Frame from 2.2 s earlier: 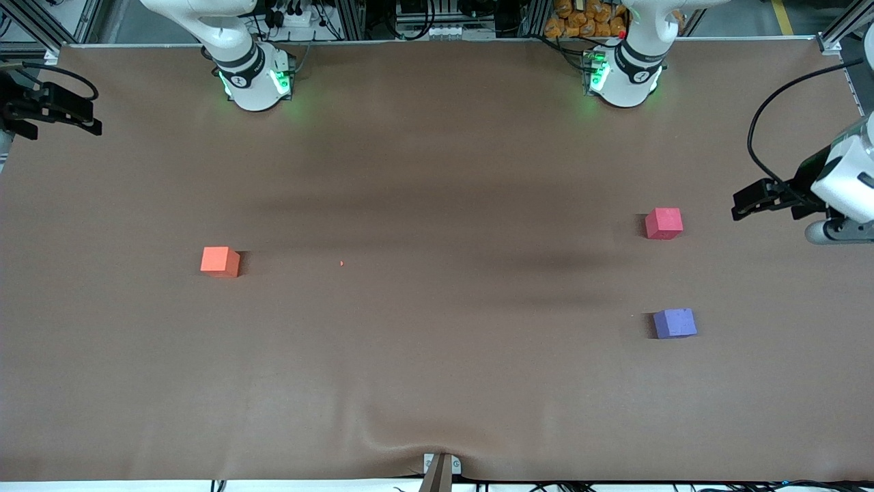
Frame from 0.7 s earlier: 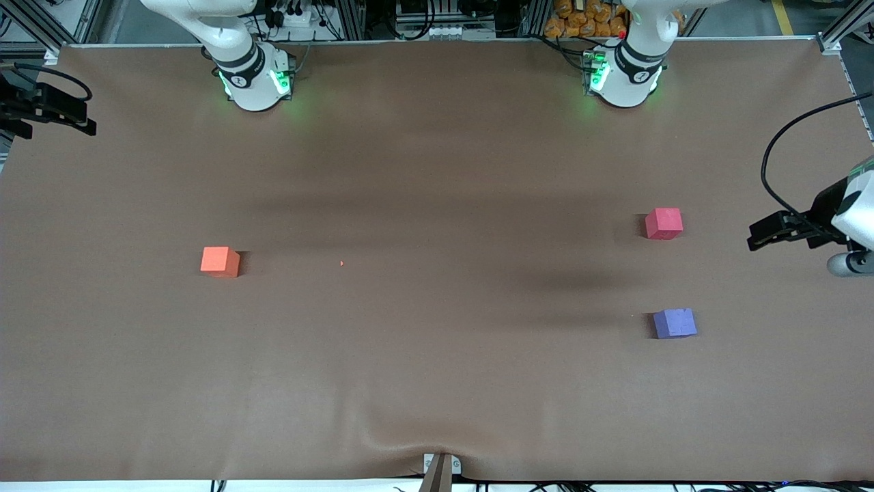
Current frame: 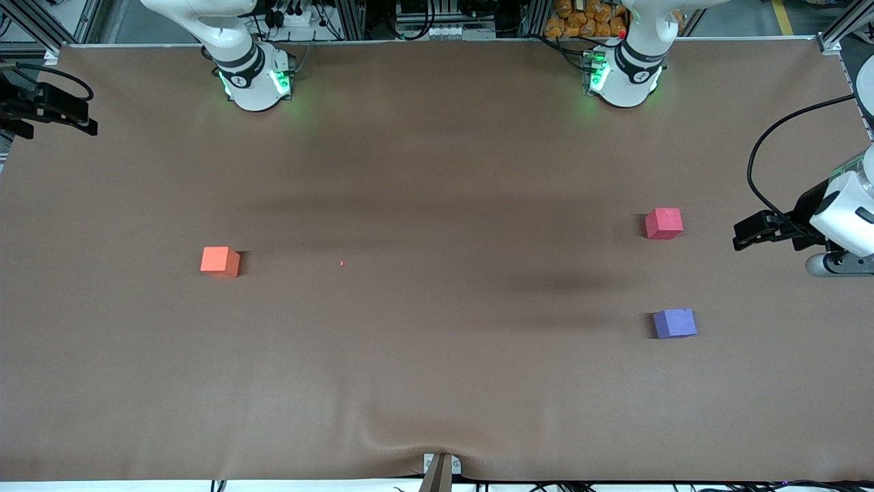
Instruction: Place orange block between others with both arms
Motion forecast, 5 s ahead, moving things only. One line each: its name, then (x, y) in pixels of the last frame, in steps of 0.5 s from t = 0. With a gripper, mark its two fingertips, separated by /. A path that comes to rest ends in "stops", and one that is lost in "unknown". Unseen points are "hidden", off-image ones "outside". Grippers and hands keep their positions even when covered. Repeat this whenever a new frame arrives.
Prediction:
orange block: (220, 261) (220, 261) (220, 261) (220, 261) (220, 261) (220, 261) (220, 261) (220, 262) (221, 266) (261, 281) (367, 252)
robot's left gripper: (738, 246)/(792, 245) (733, 234)/(786, 233) (731, 234)/(785, 233) (721, 226)/(776, 227) (733, 239)/(787, 238) (727, 240)/(781, 240) (714, 237)/(768, 240) (710, 231)/(766, 234) (723, 220)/(780, 223) (708, 216)/(765, 221) (671, 208)/(729, 215)
robot's right gripper: (35, 133)/(94, 129) (37, 133)/(95, 129) (36, 133)/(95, 129) (63, 163)/(117, 160) (109, 216)/(156, 214) (163, 248)/(202, 246) (189, 260)/(225, 259) (199, 264)/(231, 263) (205, 268)/(226, 267) (247, 286)/(267, 284) (357, 252)/(376, 251)

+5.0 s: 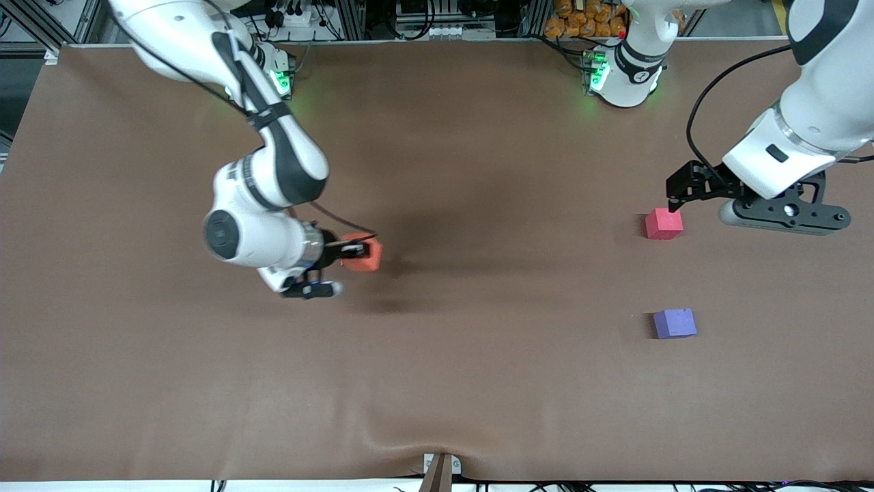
orange block: (361, 253) (446, 235) (474, 224) (482, 232) (489, 246) (489, 246) (489, 246) hidden hidden hidden hidden
robot's left gripper: (673, 208)/(730, 215) (666, 206)/(723, 214) (675, 185)/(734, 191) (697, 164)/(756, 167) (678, 150)/(737, 157) (580, 195)/(628, 199) (481, 228)/(522, 225) (458, 235)/(495, 226) (470, 240)/(503, 225) (470, 246)/(501, 230) (475, 246)/(494, 236)
robot's right gripper: (351, 254)/(370, 253) (436, 236)/(454, 235) (465, 225)/(482, 223) (467, 230)/(493, 228) (457, 242)/(488, 240) (342, 238)/(379, 234) (164, 213)/(208, 213) (73, 169)/(125, 166) (52, 143)/(109, 141) (49, 147)/(104, 146) (40, 143)/(95, 144)

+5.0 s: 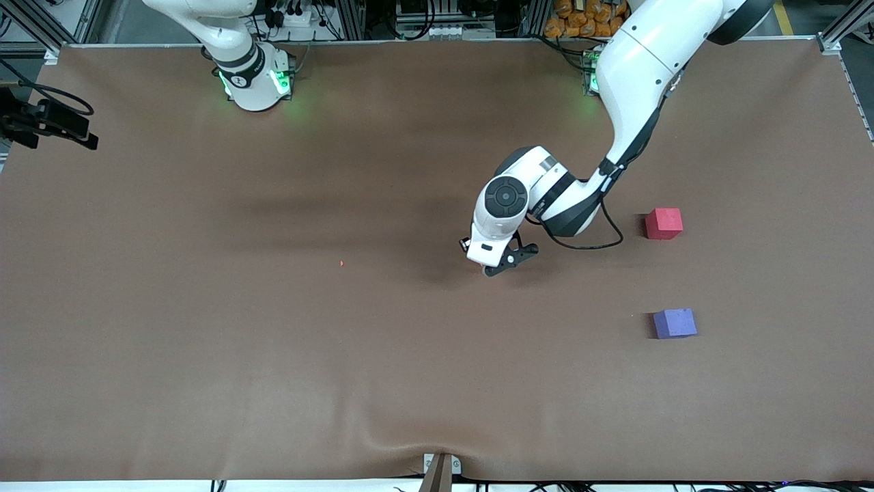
orange block: hidden hidden (605, 288) (642, 282) (659, 275) (663, 271) stops
robot's left gripper: (476, 246)/(494, 236) (499, 263)/(517, 255) (595, 281)/(615, 276) (640, 275)/(660, 273) (648, 269)/(668, 269) (658, 263)/(678, 263) (660, 265)/(679, 265) (658, 266)/(677, 266) (659, 266)/(679, 266) (655, 267)/(690, 267) (682, 288)/(725, 288)
robot's right gripper: (39, 143)/(94, 144) (44, 145)/(98, 146) (65, 155)/(119, 153) (68, 157)/(121, 155) (59, 155)/(114, 154) (43, 145)/(101, 144) (46, 142)/(102, 140) (52, 145)/(108, 144) stops

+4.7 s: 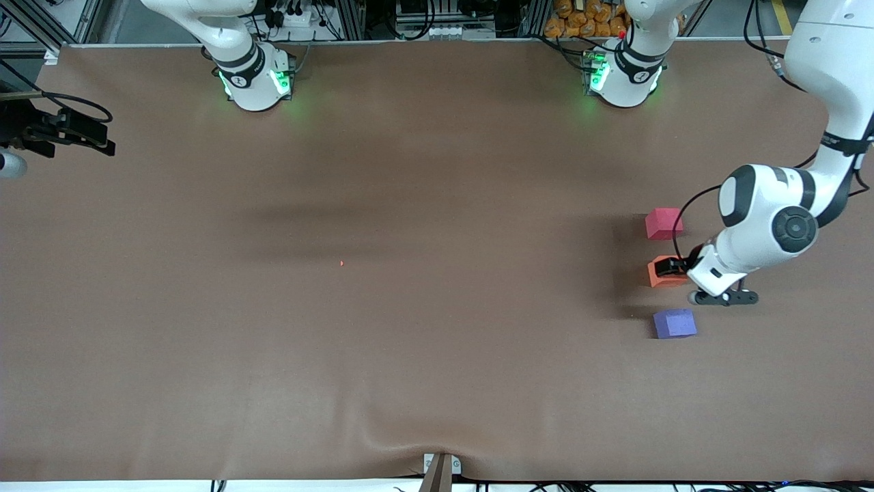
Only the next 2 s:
robot's left gripper: (659, 273)/(695, 272) (688, 281)/(736, 282) (718, 228)/(778, 224) (744, 200)/(803, 194) (746, 177)/(802, 172)

